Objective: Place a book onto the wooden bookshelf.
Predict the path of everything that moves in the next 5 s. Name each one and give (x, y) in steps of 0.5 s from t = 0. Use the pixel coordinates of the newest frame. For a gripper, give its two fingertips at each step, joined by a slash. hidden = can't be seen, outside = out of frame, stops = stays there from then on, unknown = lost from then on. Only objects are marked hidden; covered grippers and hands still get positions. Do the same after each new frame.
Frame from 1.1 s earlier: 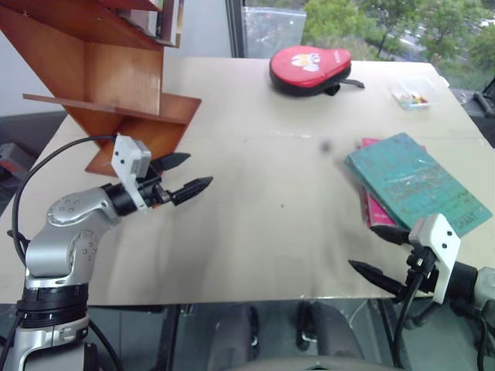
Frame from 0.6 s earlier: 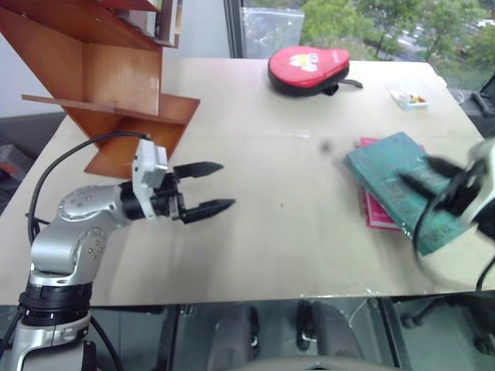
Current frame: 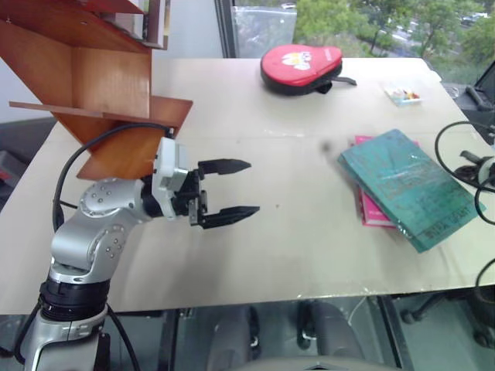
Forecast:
teal hardcover book: (409, 185) (374, 191) (353, 195) (349, 196) (349, 196) (343, 198) (334, 202) (336, 203) (338, 203) (327, 184) (299, 135)
pink book: (394, 181) (374, 187) (353, 192) (349, 193) (349, 193) (350, 193) (353, 193) (355, 194) stops
left gripper: (251, 165)/(260, 208) (244, 174)/(253, 217) (239, 183)/(249, 222) (239, 187)/(249, 223) (243, 187)/(252, 222) (243, 191)/(248, 229) (236, 193)/(242, 226) (251, 195)/(262, 208) (299, 207)/(306, 207) (304, 195)/(308, 193) (269, 158)/(273, 158)
right gripper: (461, 154)/(454, 172) (417, 172)/(412, 177) (410, 181)/(406, 179) (413, 183)/(409, 181) (405, 184)/(400, 181) (390, 187)/(385, 184) (389, 183)/(379, 185) (409, 185)/(388, 204) (403, 207)/(380, 250) (397, 202)/(371, 252) (389, 169)/(360, 215)

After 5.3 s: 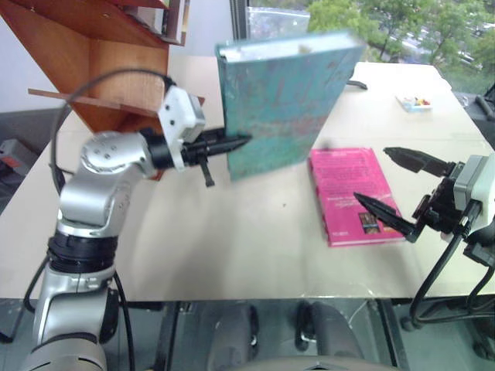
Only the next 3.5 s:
teal hardcover book: (282, 105) (141, 56) (105, 89) (97, 98) (93, 99) (99, 97) (91, 97) (91, 99)
left gripper: (247, 136)/(252, 138) (100, 62)/(100, 74) (98, 80)/(94, 95) (84, 122)/(89, 146) (111, 190)/(118, 209) (223, 121)/(226, 121) (196, 123)/(203, 126) (230, 174)/(251, 192)
right gripper: (384, 150)/(353, 193) (372, 138)/(346, 179) (349, 121)/(324, 171) (338, 117)/(316, 167) (333, 119)/(316, 165) (347, 125)/(325, 173) (365, 143)/(340, 183) (416, 196)/(388, 223)

